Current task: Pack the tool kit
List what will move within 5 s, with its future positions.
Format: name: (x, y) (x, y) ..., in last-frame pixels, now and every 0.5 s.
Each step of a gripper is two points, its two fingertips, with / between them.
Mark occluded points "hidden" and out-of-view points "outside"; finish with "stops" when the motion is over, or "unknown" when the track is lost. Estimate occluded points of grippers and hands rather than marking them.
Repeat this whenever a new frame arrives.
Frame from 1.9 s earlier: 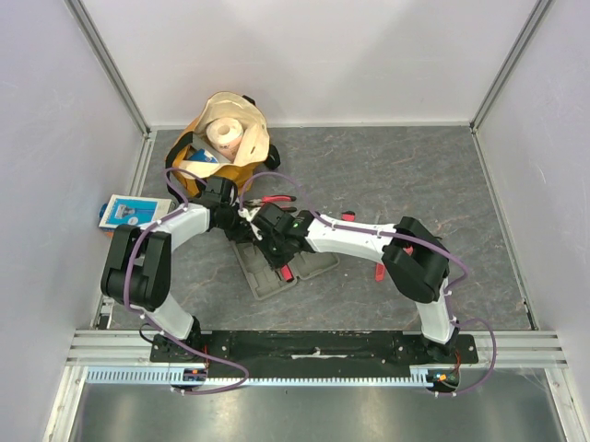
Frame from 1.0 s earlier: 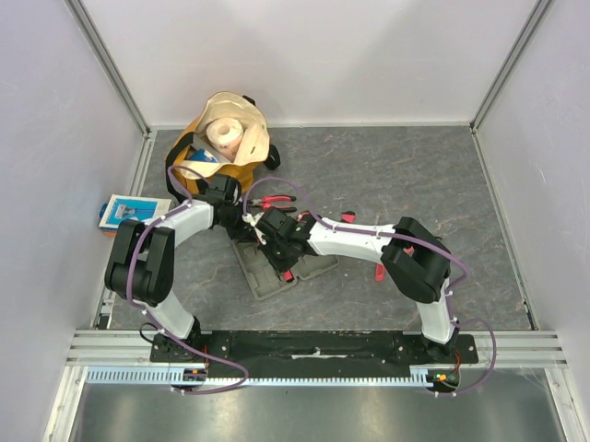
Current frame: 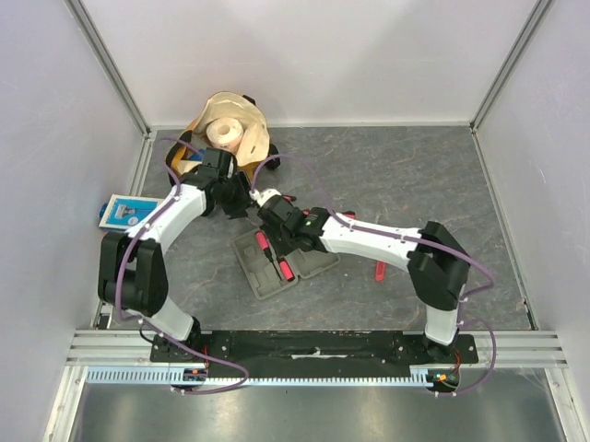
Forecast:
red and black utility knife: (382, 256) (382, 256) (382, 256) (378, 255) (375, 254) (347, 220) (301, 183) (285, 186) (270, 195) (271, 220) (284, 241)
robot's left gripper: (247, 214)/(261, 206) (227, 222)/(251, 212) (228, 229)/(251, 219) (228, 224)/(253, 214) (229, 215)/(254, 205) (250, 196)/(270, 190) (272, 145)/(279, 150) (283, 155)/(285, 162) (277, 167)/(280, 166) (262, 209)/(268, 206) (280, 229)/(286, 226)
robot's right gripper: (278, 246)/(278, 246) (346, 217)/(361, 218) (376, 242)/(396, 246) (373, 253)/(388, 256) (375, 254)/(376, 254) (348, 207)/(350, 207) (295, 171)/(295, 171) (279, 186)/(279, 186) (278, 189)/(289, 185) (319, 195)/(344, 194) (346, 244)/(354, 243)

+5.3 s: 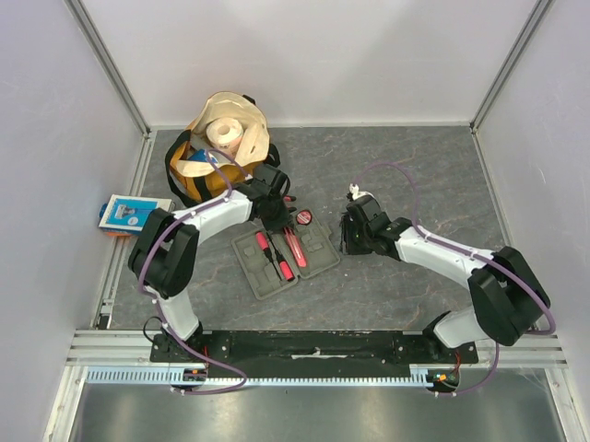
robot's left gripper: (287, 230)/(293, 228) (289, 232)/(295, 229) (287, 235)/(293, 233) (284, 238)/(292, 235) (280, 236)/(291, 230) (283, 228)/(288, 226) (283, 232)/(283, 232) (289, 236)/(289, 236) (279, 221)/(283, 219) (225, 242)/(242, 230) (227, 254)/(237, 249)
robot's right gripper: (341, 249)/(348, 248) (324, 249)/(336, 246) (314, 250)/(325, 245) (303, 255)/(307, 253) (297, 254)/(301, 252) (296, 257)/(298, 256) (296, 256)/(296, 256) (295, 257)/(295, 257) (298, 245)/(298, 245) (327, 218)/(339, 217) (346, 213)/(359, 213)

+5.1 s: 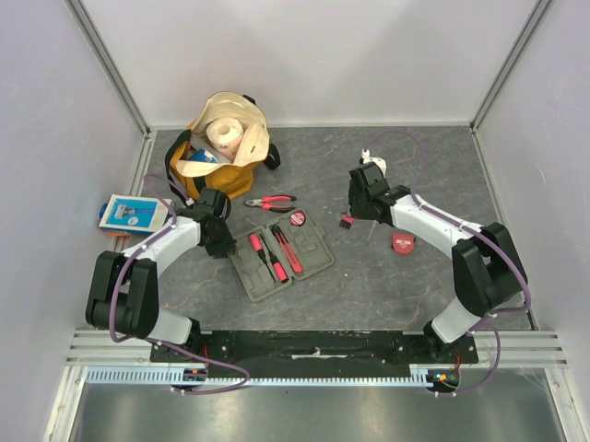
grey plastic tool case: (280, 256) (283, 262) (288, 268) (289, 269) (289, 269) (290, 270) (290, 270) (289, 270) (289, 270) (288, 269) (283, 268)
red-handled screwdriver: (263, 256) (265, 261) (270, 265) (271, 266) (271, 266) (271, 266) (271, 266) (270, 266) (270, 266) (269, 266) (263, 265)
red-handled screwdriver: (275, 259) (275, 264) (279, 270) (280, 271) (280, 271) (281, 271) (281, 271) (280, 271) (280, 271) (279, 270) (273, 269)
red and black utility knife: (287, 249) (290, 257) (295, 265) (297, 266) (297, 266) (298, 266) (298, 266) (296, 266) (296, 266) (295, 265) (289, 264)
black tape roll with red label: (298, 218) (308, 229) (316, 238) (318, 239) hidden hidden hidden hidden hidden hidden hidden
thin clear tester screwdriver: (373, 227) (373, 227) (373, 227) (365, 229) (324, 245) (307, 251) (304, 252) (303, 252) (303, 252) (303, 252) (298, 252)
robot's left gripper: (228, 255)/(233, 252) (235, 251)/(235, 251) (242, 254)/(244, 253) (237, 246)/(244, 244) (231, 242)/(239, 241) (230, 241)/(237, 240) (233, 241)/(240, 239) (233, 240)/(241, 237) stops
robot's right gripper: (352, 212)/(365, 212) (371, 221)/(381, 222) (376, 222)/(378, 222) (371, 217)/(371, 217) (317, 226)/(317, 226) (306, 253)/(306, 253) (305, 250)/(305, 250) (307, 249)/(311, 248) (304, 247)/(305, 247) (303, 250)/(303, 250) (298, 251)/(298, 251)

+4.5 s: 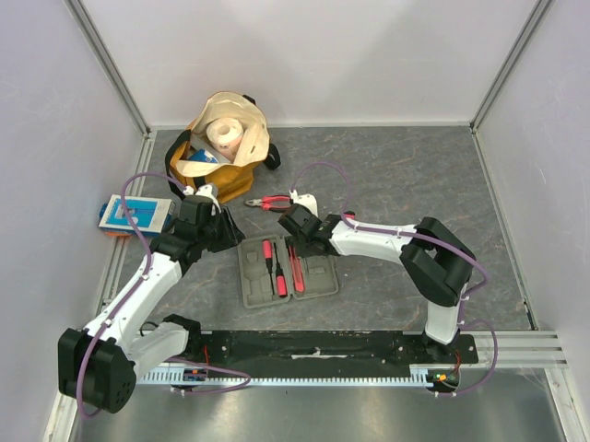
hex key set in red holder: (347, 219) (347, 219) (347, 219) hidden (347, 219) (347, 220) (346, 220) (345, 220) (338, 215) (317, 203) (303, 195)
robot's left gripper: (233, 239)/(243, 236) (235, 239)/(245, 236) (236, 239)/(247, 236) (230, 237)/(244, 233) (230, 219)/(255, 213) (234, 214)/(259, 210) (236, 214)/(260, 210) (248, 215)/(270, 213) (273, 220)/(289, 216) (300, 209)/(310, 204) (303, 207)/(309, 204)
robot's right gripper: (303, 250)/(303, 250) (298, 251)/(298, 251) (297, 250)/(297, 250) (284, 202)/(299, 200) (336, 205)/(363, 209) (342, 214)/(364, 219) (343, 215)/(357, 219) (344, 216)/(353, 219) (337, 208)/(346, 211) (307, 192)/(316, 195) (301, 189)/(309, 193)

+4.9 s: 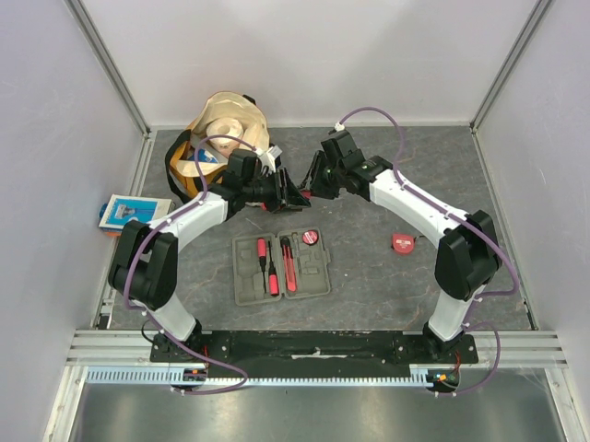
hex key set in red holder: (303, 194) (302, 196) (303, 192) (303, 174) (301, 162) (299, 162) (300, 168) (304, 181) (312, 220) (315, 244) (317, 255)
robot's left gripper: (303, 208)/(310, 205) (306, 205)/(307, 204) (309, 202)/(309, 202) (311, 179)/(311, 179) (307, 175)/(307, 175) (306, 179)/(306, 179) (306, 180)/(306, 180) (288, 187)/(296, 181) (236, 230)/(255, 221) (224, 259)/(243, 248) (233, 262)/(249, 252)
robot's right gripper: (301, 189)/(310, 192) (299, 191)/(308, 194) (300, 183)/(322, 191) (295, 160)/(302, 162) (300, 164)/(307, 165) (302, 164)/(305, 165) (302, 164)/(302, 164) (307, 171)/(307, 171) (317, 227)/(317, 227) (317, 250)/(317, 250) (317, 247)/(317, 247)

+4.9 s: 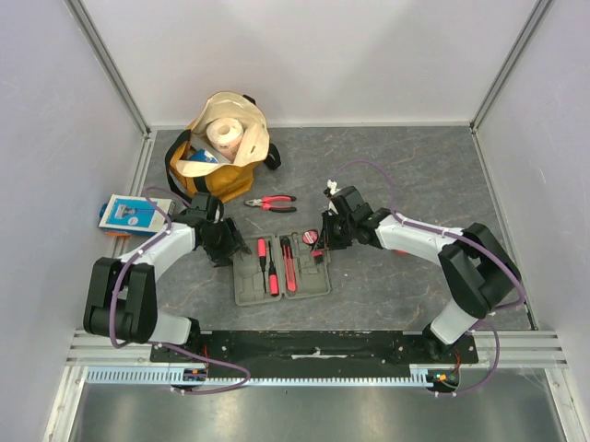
grey plastic tool case: (281, 266) (284, 266) (287, 265) (290, 263) (292, 263) (293, 263) stops
red-handled screwdriver: (263, 264) (265, 264) (268, 262) (272, 261) (274, 260) (275, 260) (277, 259) stops
red-handled screwdriver: (272, 269) (275, 269) (277, 267) (281, 265) (282, 265) (284, 264) stops
red and black utility knife: (289, 264) (291, 264) (293, 262) (297, 261) (299, 261) (300, 261) stops
black tape roll with red label: (310, 238) (312, 238) (315, 236) (319, 234) (322, 235) (323, 235) stops
thin clear tester screwdriver: (297, 252) (300, 252) (302, 251) (306, 249) (308, 249) (309, 249) stops
hex key set in red holder: (317, 255) (317, 256) (319, 254) (322, 252) (324, 254) (326, 255) (329, 253) stops
robot's left gripper: (233, 262)/(249, 252) (238, 263)/(250, 254) (242, 262)/(251, 253) (246, 260)/(252, 252) (248, 259)/(254, 252) (249, 258)/(254, 252) stops
robot's right gripper: (318, 248)/(318, 248) (317, 250)/(317, 250) (318, 248)/(318, 248) (322, 246)/(322, 246) (324, 247)/(324, 247) (326, 249)/(326, 249) (322, 251)/(333, 251) (328, 242)/(336, 242) (331, 247)/(333, 247) (331, 247)/(332, 247) (329, 234)/(334, 234)

